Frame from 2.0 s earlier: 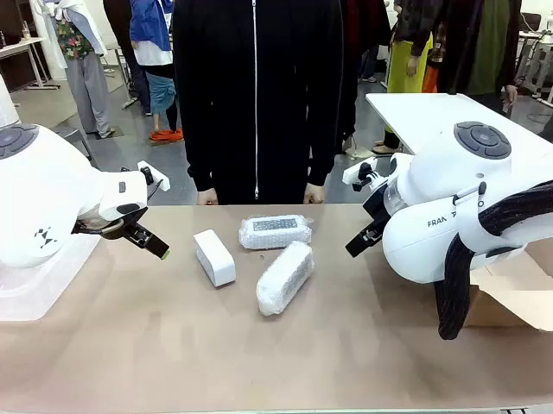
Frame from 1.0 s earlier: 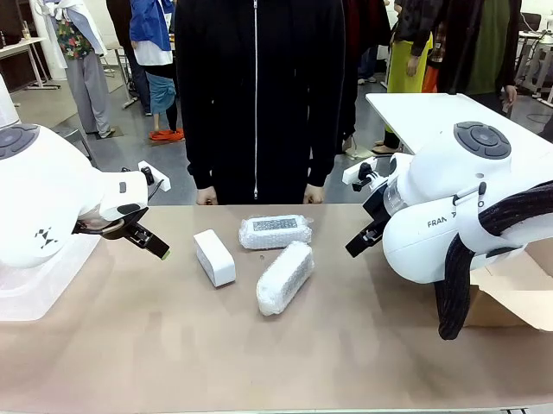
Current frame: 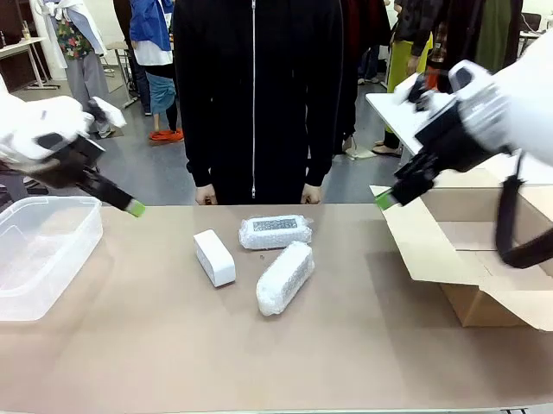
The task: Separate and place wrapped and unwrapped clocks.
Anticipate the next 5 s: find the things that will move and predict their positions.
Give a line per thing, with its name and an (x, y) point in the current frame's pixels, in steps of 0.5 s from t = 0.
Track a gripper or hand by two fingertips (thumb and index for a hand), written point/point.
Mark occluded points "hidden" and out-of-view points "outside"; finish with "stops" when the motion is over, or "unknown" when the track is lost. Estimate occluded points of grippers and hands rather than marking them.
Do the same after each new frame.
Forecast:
hand on the left: (214, 204)/(205, 209) (213, 204)/(204, 209) (213, 204)/(204, 209) (210, 165)/(198, 173) (223, 185)/(202, 212) (226, 183)/(209, 210) (224, 176)/(206, 203) (219, 177)/(204, 204) (219, 178)/(205, 206) (221, 179)/(208, 206) (221, 179)/(209, 205)
hand on the right: (303, 203)/(311, 207) (303, 203)/(311, 207) (303, 203)/(311, 207) (305, 203)/(312, 207) (315, 201)/(321, 204) (318, 201)/(323, 204) (315, 202)/(321, 205) (308, 202)/(314, 206) stops
robot's left gripper: (150, 215)/(124, 199) (82, 199)/(72, 177) (68, 194)/(60, 170) (67, 194)/(59, 169) (68, 194)/(59, 169) (68, 194)/(59, 169) (68, 194)/(59, 169) (68, 194)/(59, 169) (132, 195)/(113, 174) (190, 216)/(154, 210) (201, 223)/(163, 219)
robot's right gripper: (391, 186)/(369, 209) (423, 155)/(413, 183) (413, 153)/(403, 182) stops

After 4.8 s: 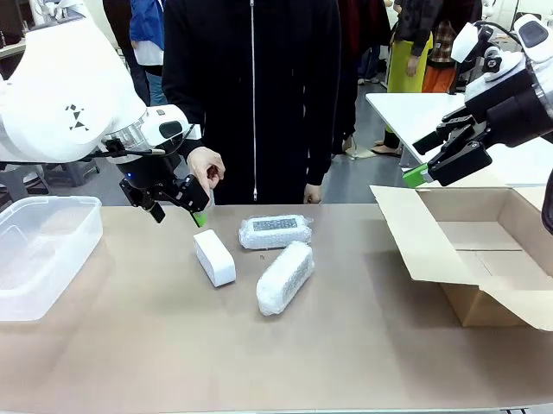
unwrapped white clock: (214, 258) (214, 258) (214, 258) (214, 258) (214, 258) (214, 258) (214, 258) (215, 258) (215, 255) (213, 239) (199, 216)
hand on the left: (221, 179)/(209, 205) (222, 179)/(210, 204) (222, 179)/(210, 203) (222, 179)/(210, 203) (222, 179)/(209, 203) (221, 180)/(209, 203) (220, 181)/(208, 203) (219, 183)/(207, 204) (218, 188)/(206, 205) (216, 199)/(207, 207) (216, 200)/(207, 207)
robot's left gripper: (203, 224)/(165, 220) (204, 223)/(165, 221) (236, 230)/(192, 243) (236, 248)/(196, 265) (230, 244)/(192, 261) (237, 243)/(201, 258) (236, 247)/(200, 262) (229, 254)/(198, 266) (224, 257)/(206, 264) (224, 238)/(204, 246) (210, 197)/(184, 206)

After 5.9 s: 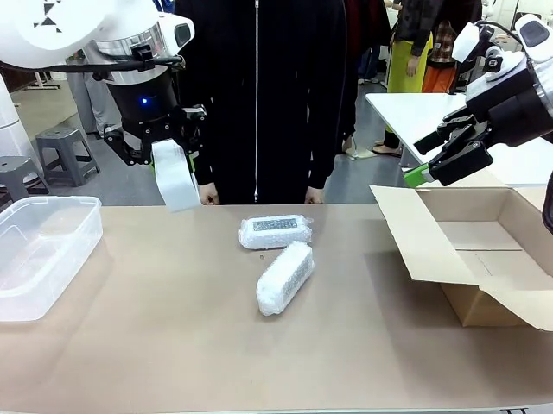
unwrapped white clock: (175, 174) (174, 173) (175, 173) (81, 168) (0, 178) (0, 194) (5, 213) (14, 223) (25, 231) (33, 239) (35, 249)
robot's left gripper: (192, 170)/(163, 176) (190, 168)/(161, 175) (190, 169)/(161, 175) (114, 169)/(83, 173) outside (2, 202)/outside (7, 209)/outside (22, 233)/outside (38, 238)/(17, 235) (49, 240)/(29, 238) (53, 238)/(28, 235)

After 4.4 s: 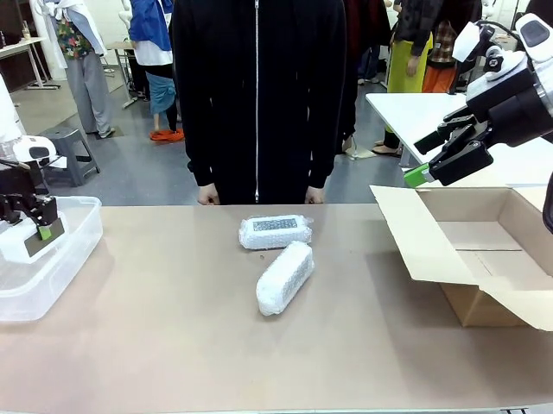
unwrapped white clock: (33, 237) (35, 247) (36, 257) stops
robot's left gripper: (47, 239)/(27, 237) (52, 239)/(30, 236) (54, 239)/(19, 235) (38, 223)/outside (8, 190)/outside (13, 187)/outside (10, 183)/outside (10, 183)/outside (63, 158)/(27, 152) (134, 171)/(116, 158) (103, 182)/(97, 160)

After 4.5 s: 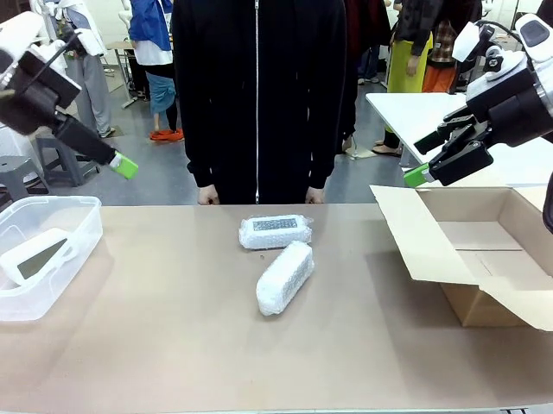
hand on the right: (307, 203)/(314, 207) (307, 202)/(313, 206) (307, 201)/(313, 204) (309, 194)/(312, 204) (312, 184)/(311, 204) (313, 180)/(312, 205) stops
robot's left gripper: (134, 171)/(116, 158) (103, 182)/(97, 160) (99, 191)/(93, 167) stops
robot's right gripper: (417, 151)/(407, 181) (417, 151)/(407, 181) (417, 151)/(407, 181) (417, 151)/(407, 181) (417, 151)/(407, 181) (417, 151)/(407, 181) (417, 151)/(407, 181) (413, 151)/(404, 182) (278, 176)/(294, 208) (271, 221)/(307, 248) (272, 221)/(309, 248)

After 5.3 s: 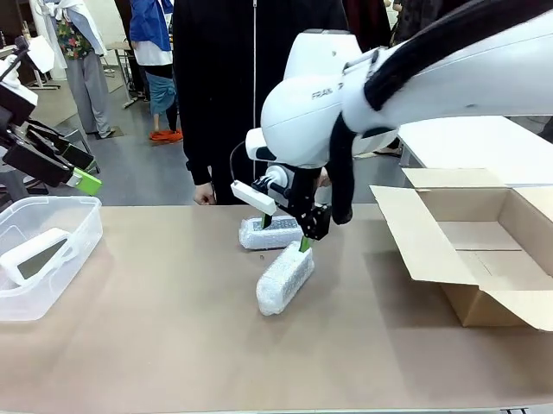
bubble-wrapped clock: (285, 278) (285, 278) (285, 278) (285, 278) (285, 278) (286, 278) (286, 277) (286, 227) (290, 184) (290, 175) (289, 175)
hand on the right: (315, 180)/(311, 201) (315, 180)/(311, 201) (315, 180)/(311, 201) (315, 180)/(311, 201) (315, 180)/(311, 201) (315, 180)/(311, 201) (315, 182)/(312, 201) (310, 195)/(314, 203) (309, 200)/(315, 205) stops
robot's right gripper: (269, 227)/(304, 250) (266, 247)/(300, 265) (274, 256)/(308, 273) (274, 261)/(307, 278) (273, 267)/(306, 284) (279, 273)/(300, 283) (280, 273)/(301, 283) (280, 223)/(302, 234) (284, 167)/(310, 180) stops

